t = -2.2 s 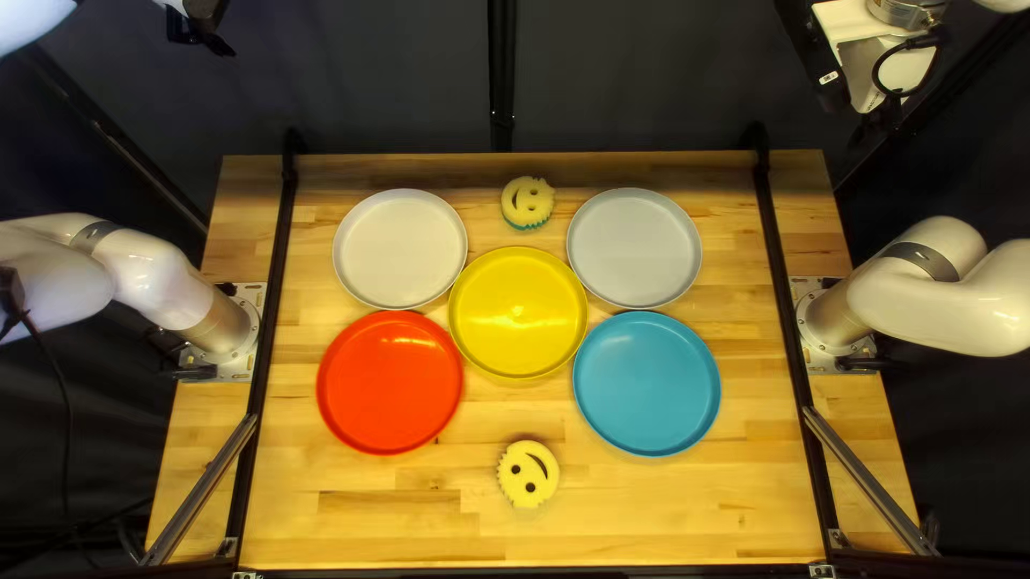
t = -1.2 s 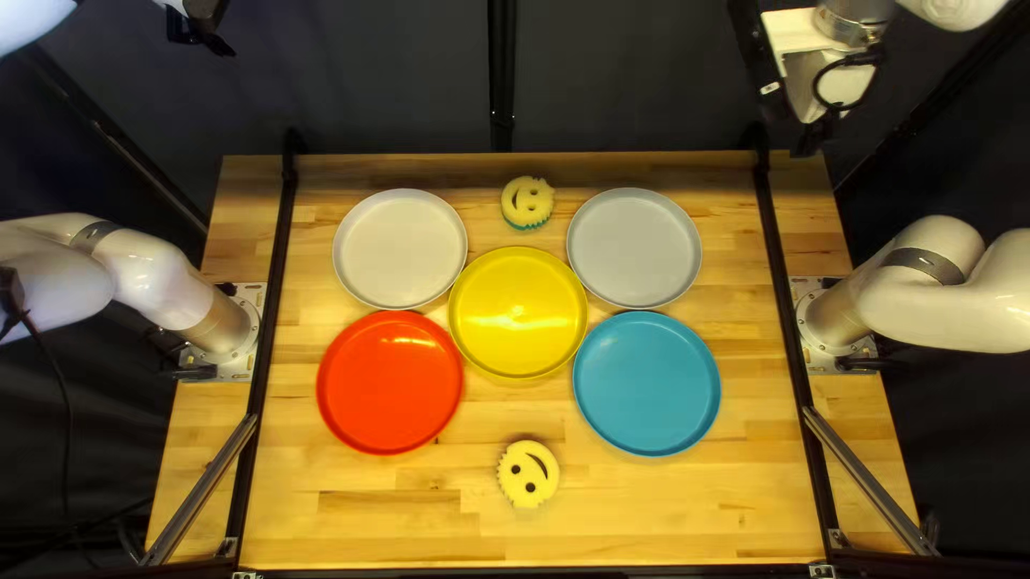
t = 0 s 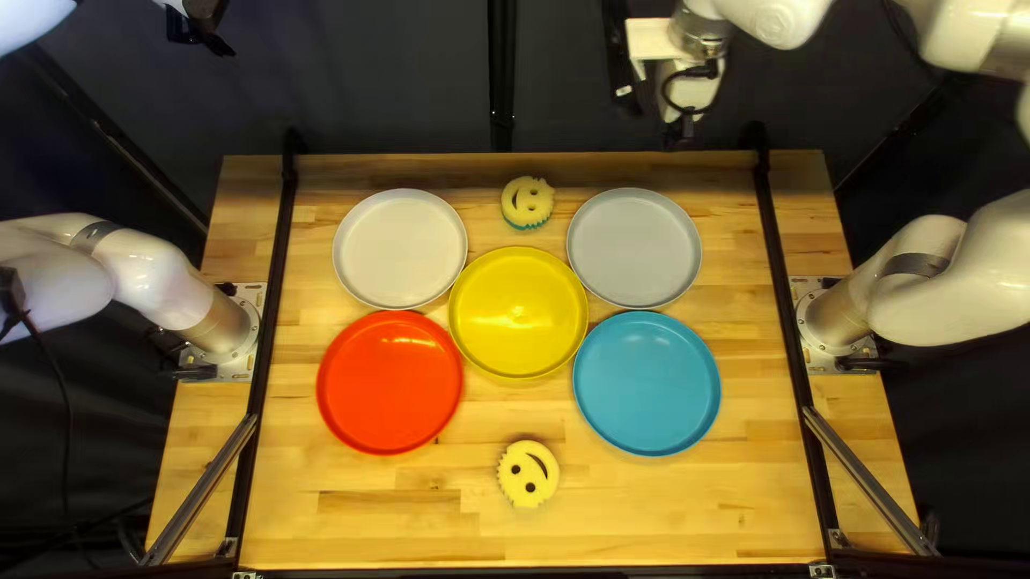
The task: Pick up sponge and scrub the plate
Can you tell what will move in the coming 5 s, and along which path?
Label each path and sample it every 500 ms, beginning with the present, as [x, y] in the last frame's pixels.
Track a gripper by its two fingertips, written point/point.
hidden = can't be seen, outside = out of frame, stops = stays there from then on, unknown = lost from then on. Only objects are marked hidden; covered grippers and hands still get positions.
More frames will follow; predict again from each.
yellow smiley sponge: [526, 203] [526, 203] [526, 203] [526, 203] [526, 203] [526, 203] [526, 203] [529, 203] [534, 203] [548, 191] [569, 185]
robot's right gripper: [669, 145]/[661, 97] [600, 132]/[587, 89] [552, 159]/[536, 116] [550, 161]/[534, 119] [535, 167]/[514, 133] [535, 175]/[513, 145] [541, 184]/[518, 155] [531, 177]/[526, 170] [531, 180]/[531, 180] [538, 163]/[538, 163] [569, 158]/[569, 158]

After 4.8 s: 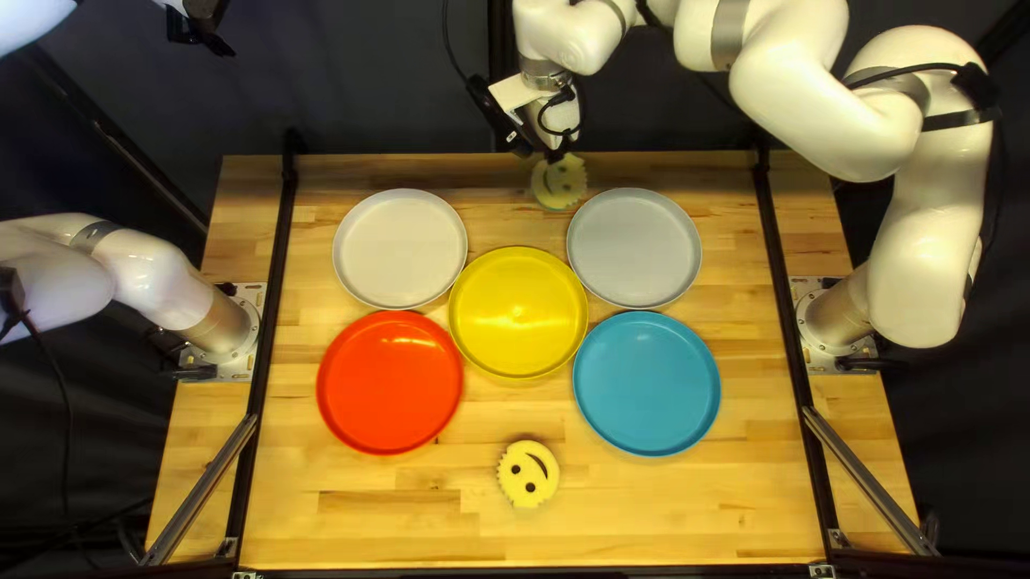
yellow smiley sponge: [558, 182] [591, 191] [594, 193] [591, 204] [616, 225] [632, 245] [627, 260] [617, 245] [611, 235] [625, 252] [632, 240]
robot's right gripper: [555, 156]/[555, 156] [593, 165]/[593, 165] [598, 167]/[598, 167] [592, 178]/[592, 178] [619, 200]/[619, 200] [636, 221]/[636, 221] [630, 239]/[630, 239] [620, 221]/[620, 221] [611, 204]/[611, 204] [625, 229]/[625, 229] [634, 217]/[634, 217]

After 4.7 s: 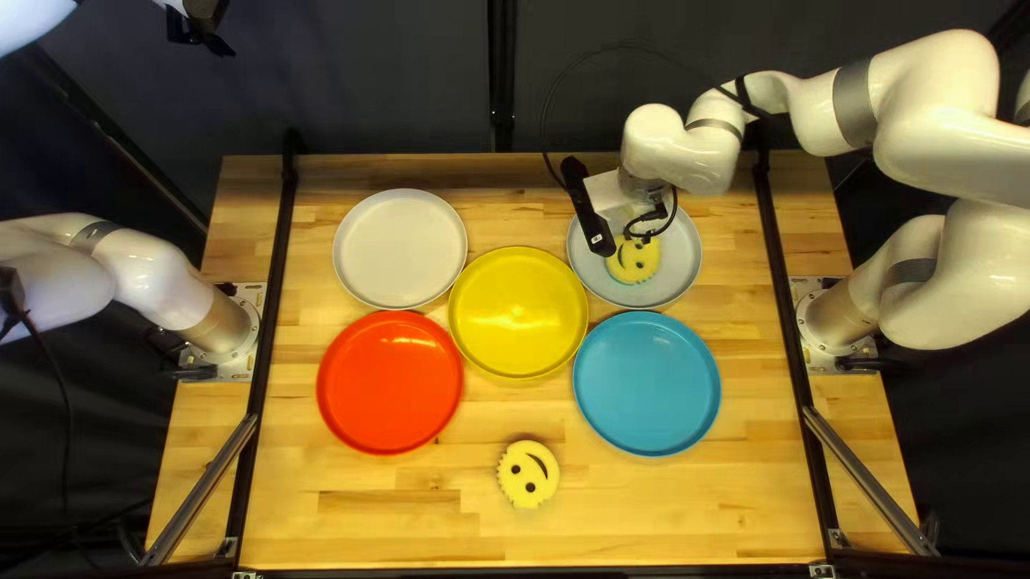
yellow smiley sponge: [633, 257] [631, 226] [641, 227] [653, 244] [659, 244] [657, 224] [662, 244] [666, 254] [660, 234] [653, 230] [653, 251]
robot's right gripper: [633, 232]/[633, 232] [633, 202]/[633, 202] [643, 201]/[643, 201] [656, 230]/[656, 230] [661, 217]/[661, 217] [660, 198]/[660, 198] [664, 219]/[664, 219] [667, 235]/[667, 235] [656, 208]/[656, 208] [651, 204]/[651, 204] [656, 232]/[656, 232]

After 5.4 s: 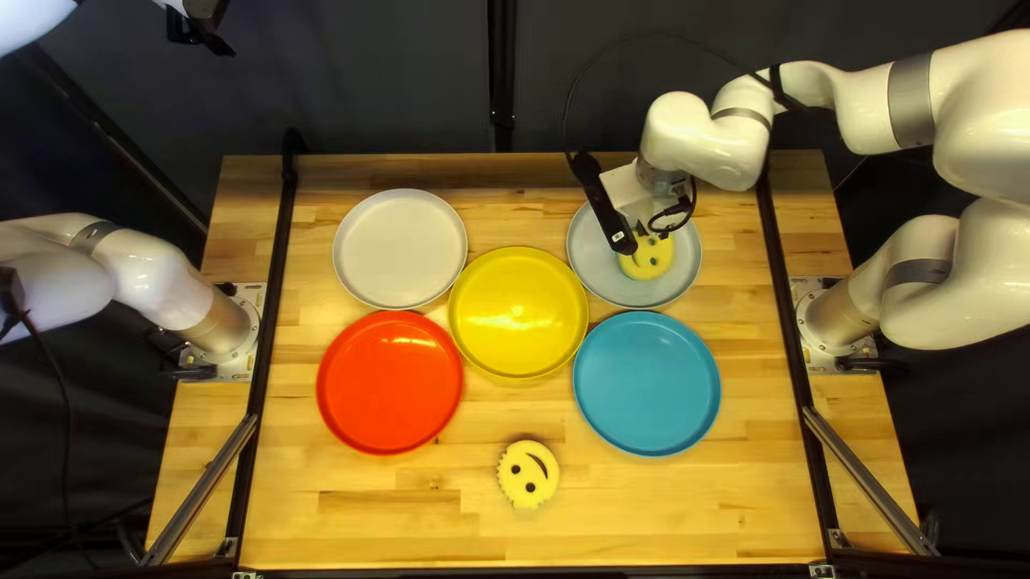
yellow smiley sponge: [645, 254] [631, 292] [630, 313] [630, 333] [635, 347] [652, 357] [672, 369] [657, 361] [641, 362] [664, 382] [651, 380]
robot's right gripper: [647, 228]/[647, 228] [630, 264]/[630, 264] [621, 280]/[621, 280] [612, 297]/[612, 297] [634, 322]/[634, 322] [644, 328]/[644, 328] [672, 344]/[672, 344] [645, 329]/[645, 329] [628, 331]/[628, 331] [661, 358]/[661, 358] [640, 349]/[640, 349]

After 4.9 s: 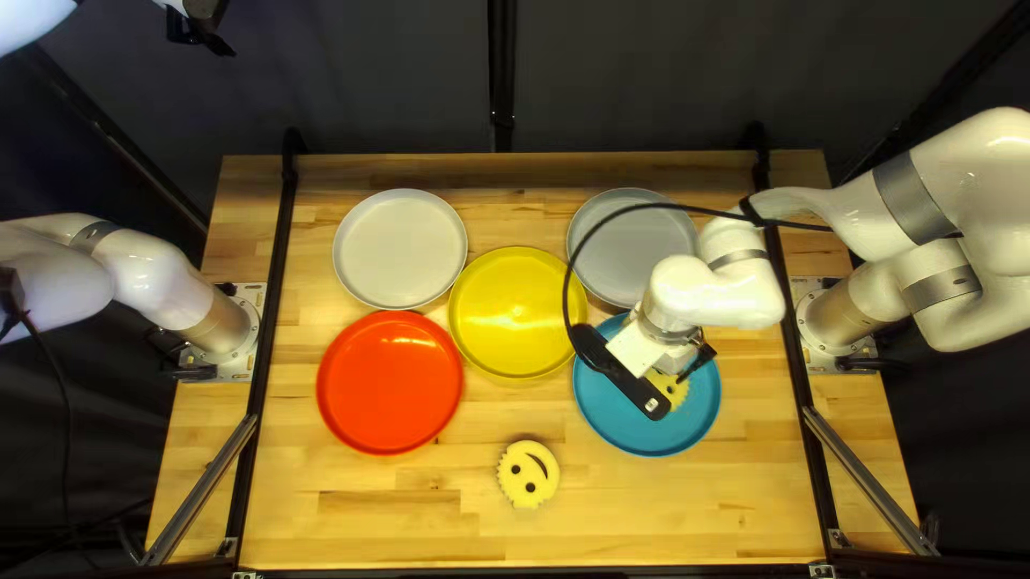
yellow smiley sponge: [661, 388] [619, 360] [634, 387] [650, 406] [631, 393] [618, 375] [643, 393] [653, 378] [624, 346] [565, 316] [548, 319]
robot's right gripper: [651, 360]/[651, 360] [613, 331]/[613, 331] [616, 356]/[616, 356] [647, 385]/[647, 385] [622, 364]/[622, 364] [605, 347]/[605, 347] [626, 374]/[626, 374] [648, 353]/[648, 353] [626, 320]/[626, 320] [565, 289]/[565, 289] [542, 281]/[542, 281]

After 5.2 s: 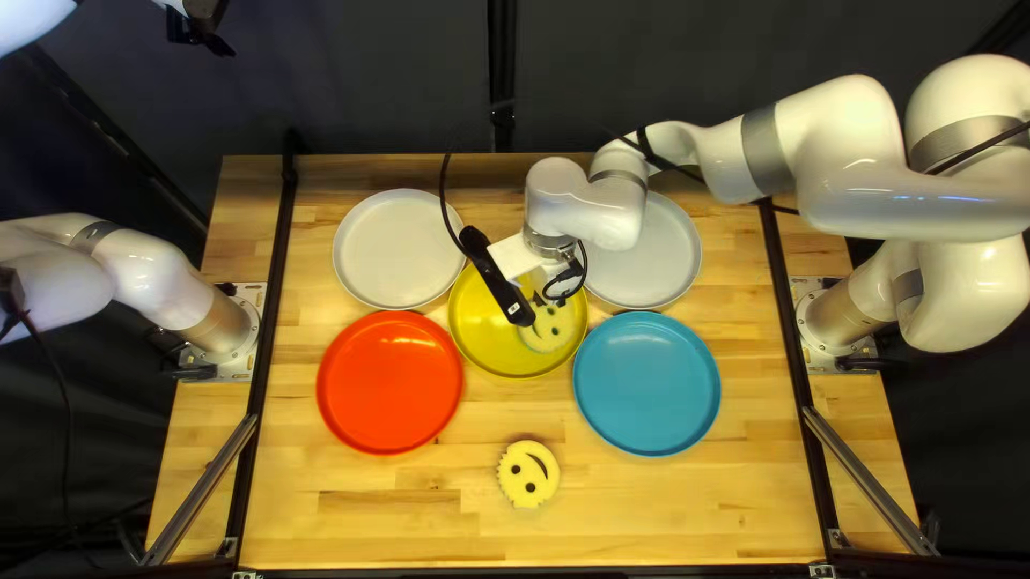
yellow smiley sponge: [546, 325] [542, 310] [539, 296] [538, 306] [533, 308] [526, 280] [523, 274] [520, 275] [517, 276] [510, 278] [500, 281]
robot's right gripper: [545, 297]/[545, 297] [539, 284]/[539, 284] [536, 258]/[536, 258] [536, 281]/[536, 281] [528, 288]/[528, 288] [520, 247]/[520, 247] [517, 258]/[517, 258] [512, 289]/[512, 289] [512, 273]/[512, 273] [507, 244]/[507, 244] [495, 261]/[495, 261]

